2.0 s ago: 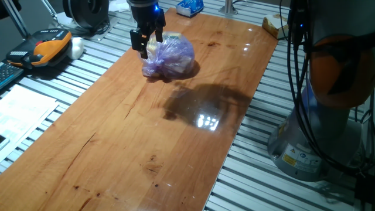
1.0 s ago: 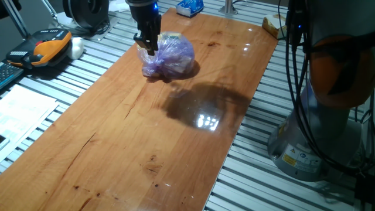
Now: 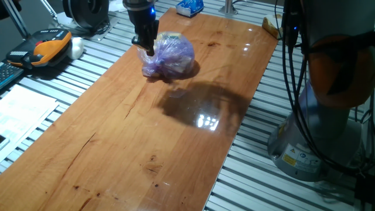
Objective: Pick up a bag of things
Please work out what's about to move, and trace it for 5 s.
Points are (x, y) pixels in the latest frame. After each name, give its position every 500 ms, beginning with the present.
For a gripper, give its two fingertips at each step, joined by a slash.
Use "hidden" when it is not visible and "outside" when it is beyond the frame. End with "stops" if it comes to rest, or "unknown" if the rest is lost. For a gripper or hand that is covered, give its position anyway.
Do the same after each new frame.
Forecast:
gripper: (151, 54)/(151, 54) (150, 58)/(150, 58) (151, 62)/(151, 62) (150, 64)/(150, 64) (147, 65)/(153, 62) (148, 60)/(158, 57) (150, 60)/(163, 57) (155, 59)/(164, 58) (152, 58)/(165, 58) stops

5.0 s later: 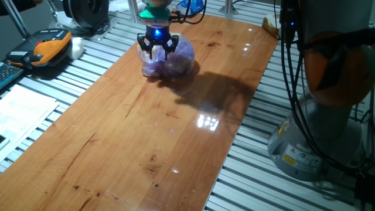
purple plastic bag of sponges: (168, 56) (168, 56) (168, 56) (168, 56) (168, 56) (168, 56) (168, 56) (168, 56) (168, 56) (168, 55) (161, 61)
gripper: (152, 57)/(165, 58) (154, 59)/(166, 60) (153, 60)/(166, 62) (153, 61)/(166, 63) (154, 60)/(166, 62) (154, 62)/(166, 63) (154, 62)/(166, 64) (156, 63)/(164, 64) (159, 63)/(162, 63) (160, 61)/(161, 61) (158, 55)/(159, 55)

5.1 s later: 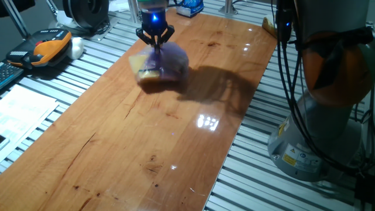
purple plastic bag of sponges: (160, 63) (160, 62) (156, 65) (156, 65) (155, 65) (154, 69) (153, 71) (152, 73) stops
gripper: (157, 52)/(158, 52) (157, 47)/(158, 47) (157, 43)/(158, 42) (158, 41)/(159, 41) (157, 42)/(158, 41) (157, 45)/(157, 45) (155, 49)/(156, 48) (153, 52)/(154, 51) stops

